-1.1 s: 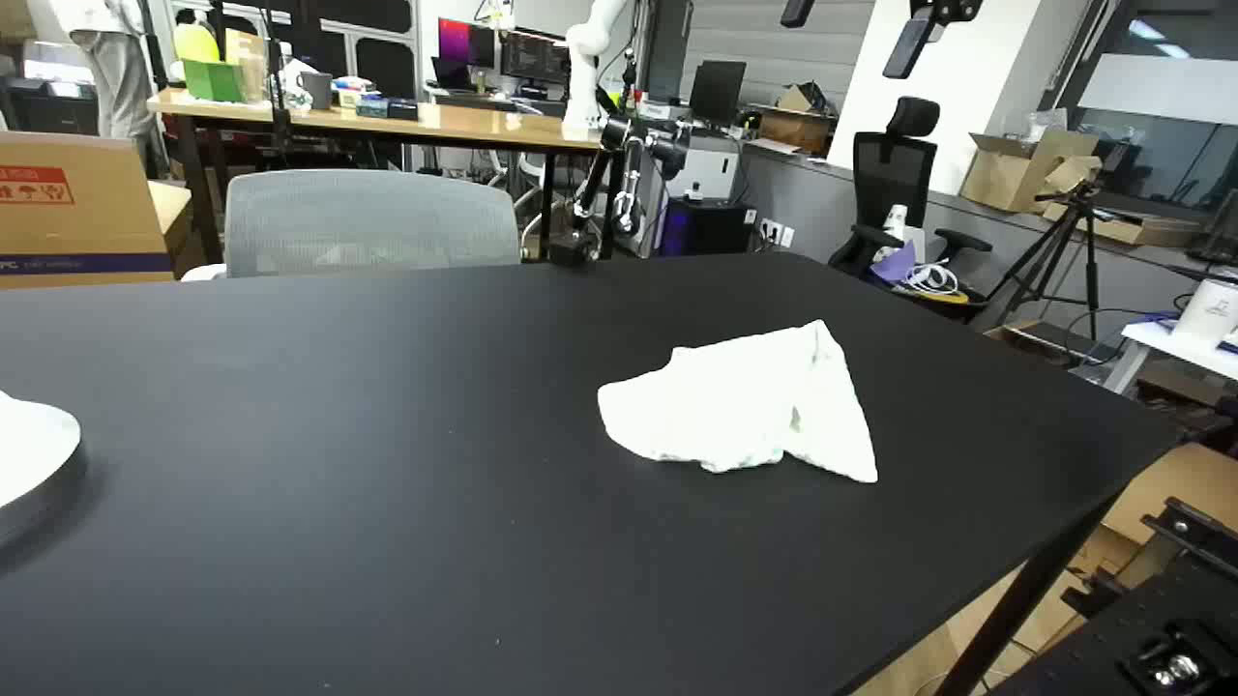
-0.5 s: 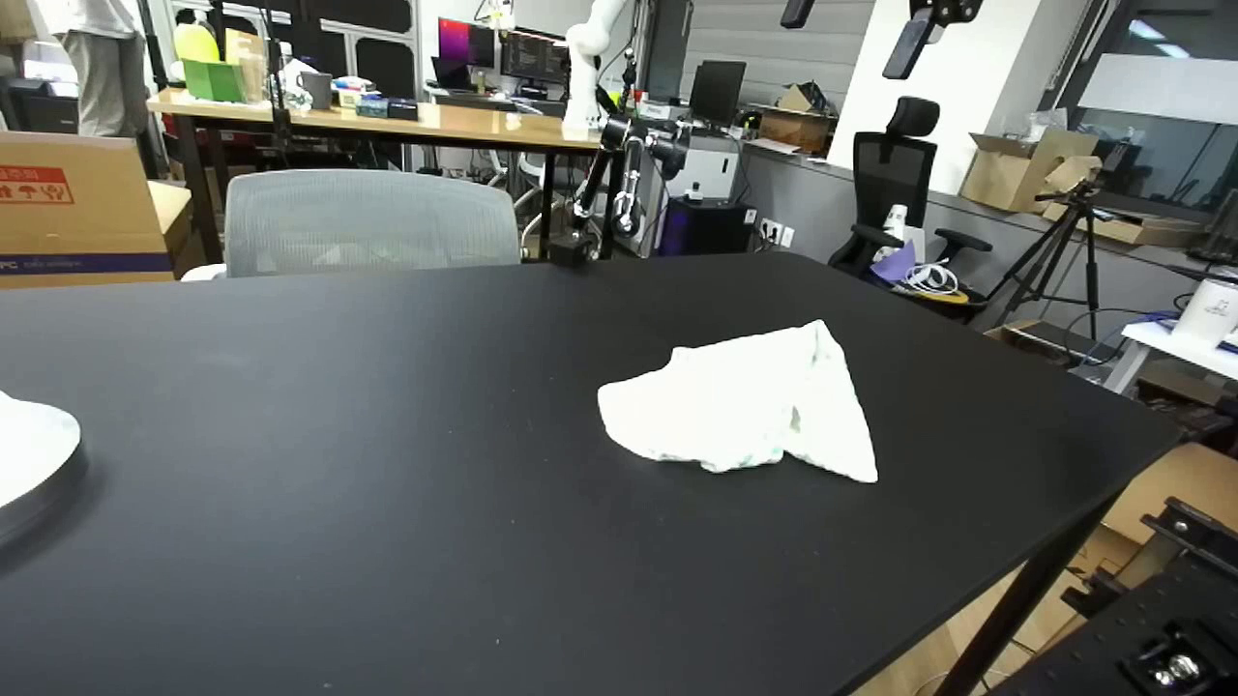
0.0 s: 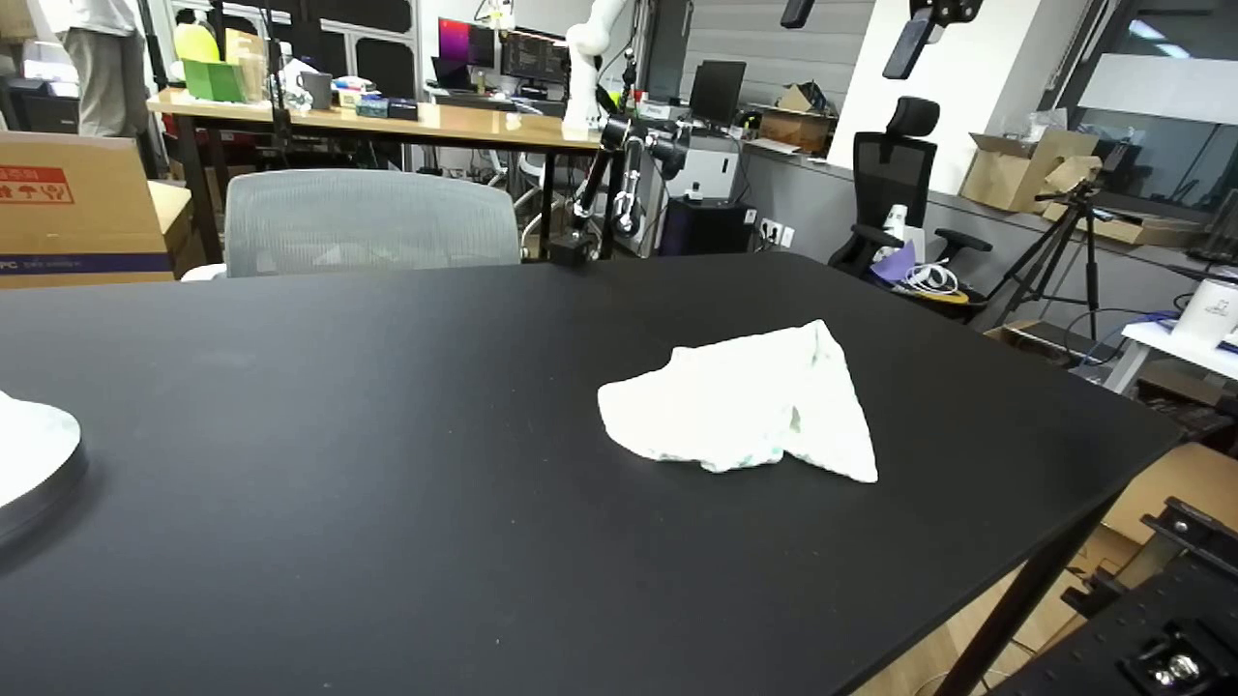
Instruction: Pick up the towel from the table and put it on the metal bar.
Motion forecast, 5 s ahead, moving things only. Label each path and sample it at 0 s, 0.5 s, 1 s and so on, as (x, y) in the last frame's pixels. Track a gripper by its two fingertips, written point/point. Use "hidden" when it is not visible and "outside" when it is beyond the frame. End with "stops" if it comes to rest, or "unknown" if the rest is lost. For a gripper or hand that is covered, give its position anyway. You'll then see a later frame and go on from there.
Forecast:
white towel with green pattern: (745, 402) (745, 402) (745, 402) (745, 402) (745, 402) (745, 402) (745, 402) (744, 403) (707, 339) (647, 223) (614, 156)
gripper: (890, 74)/(797, 28) (849, 134)/(766, 104) (829, 224)/(757, 217) (849, 267)/(780, 271) (848, 272)/(779, 277) (846, 302)/(780, 311) (833, 332)/(789, 340) (811, 344)/(803, 346) (748, 256)/(747, 256) (681, 105)/(679, 105) (632, 3)/(630, 2)

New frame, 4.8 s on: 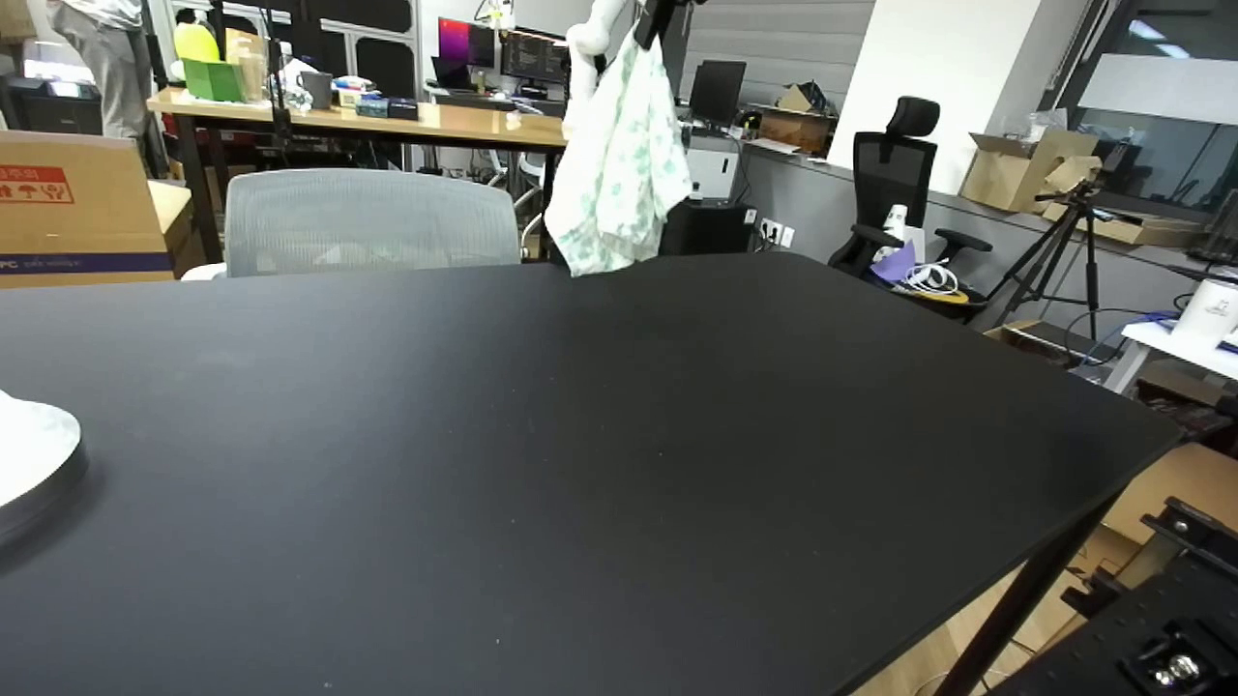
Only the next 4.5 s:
white towel with green pattern: (617, 164) (608, 143) (600, 122) (593, 103) (597, 136) (603, 164) (620, 182) (643, 196) (634, 223) (611, 256)
gripper: (646, 41)/(644, 41) outside outside outside (639, 32)/(637, 31) (634, 55)/(633, 55) (653, 98)/(651, 97) (678, 102)/(677, 102) (703, 117)/(701, 116) (718, 148)/(681, 131)

